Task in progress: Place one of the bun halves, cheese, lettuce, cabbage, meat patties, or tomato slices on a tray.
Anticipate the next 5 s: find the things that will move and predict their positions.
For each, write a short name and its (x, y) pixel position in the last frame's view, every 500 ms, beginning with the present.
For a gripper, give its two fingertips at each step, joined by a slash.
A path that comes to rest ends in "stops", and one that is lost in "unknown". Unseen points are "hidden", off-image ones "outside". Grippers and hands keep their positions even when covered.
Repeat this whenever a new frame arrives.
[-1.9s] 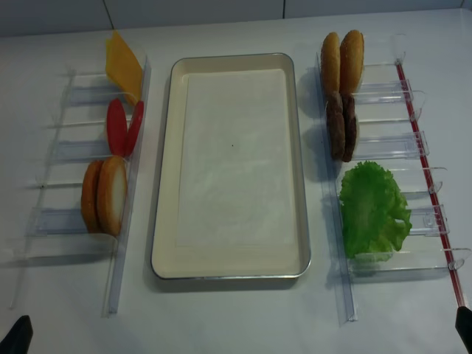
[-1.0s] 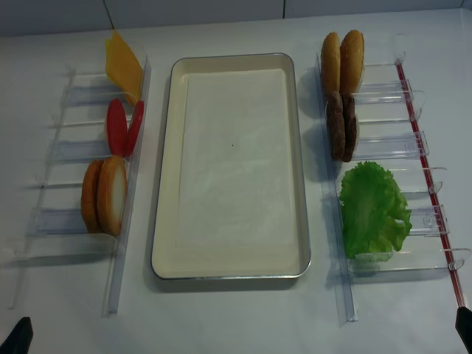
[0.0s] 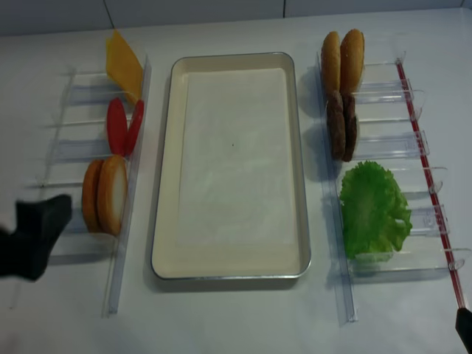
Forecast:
bun half with pale cut face: (112, 195) (112, 195) (112, 195) (112, 195) (112, 195) (112, 195) (112, 195) (112, 195) (112, 195) (114, 180) (160, 136)
left gripper: (70, 197)/(65, 199) (108, 144)/(104, 149) (117, 157)/(110, 161) (129, 166)/(109, 169) (136, 177)/(107, 178) (136, 183)/(105, 183) (136, 186)/(105, 186) (134, 191)/(103, 190) (125, 191)/(102, 190) (115, 175)/(99, 175) (154, 134)/(138, 139)

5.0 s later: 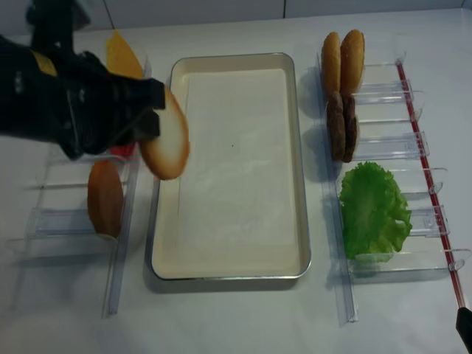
bun half with pale cut face: (164, 133) (233, 157) (245, 175) (247, 172) (240, 186) (236, 190) (229, 200) (227, 201) stops
left gripper: (158, 131)/(142, 136) (225, 151)/(209, 158) (237, 168)/(222, 175) (238, 165)/(223, 173) (232, 179)/(217, 185) (230, 184)/(213, 190) (245, 185)/(202, 203) (238, 194)/(195, 204) (221, 178)/(173, 176) (145, 124)/(111, 144) (48, 155)/(35, 177)

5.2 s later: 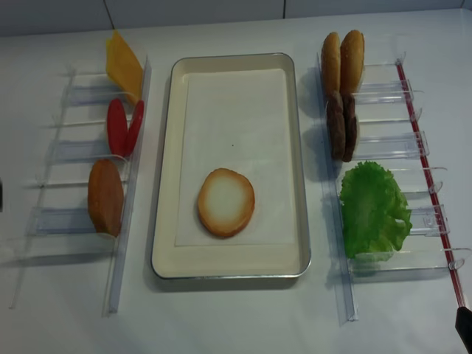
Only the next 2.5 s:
left gripper: (1, 193)/(0, 210) (30, 323)/(25, 324) (51, 341)/(47, 341) (44, 335)/(38, 334) (33, 327)/(28, 327) (23, 319)/(18, 319)

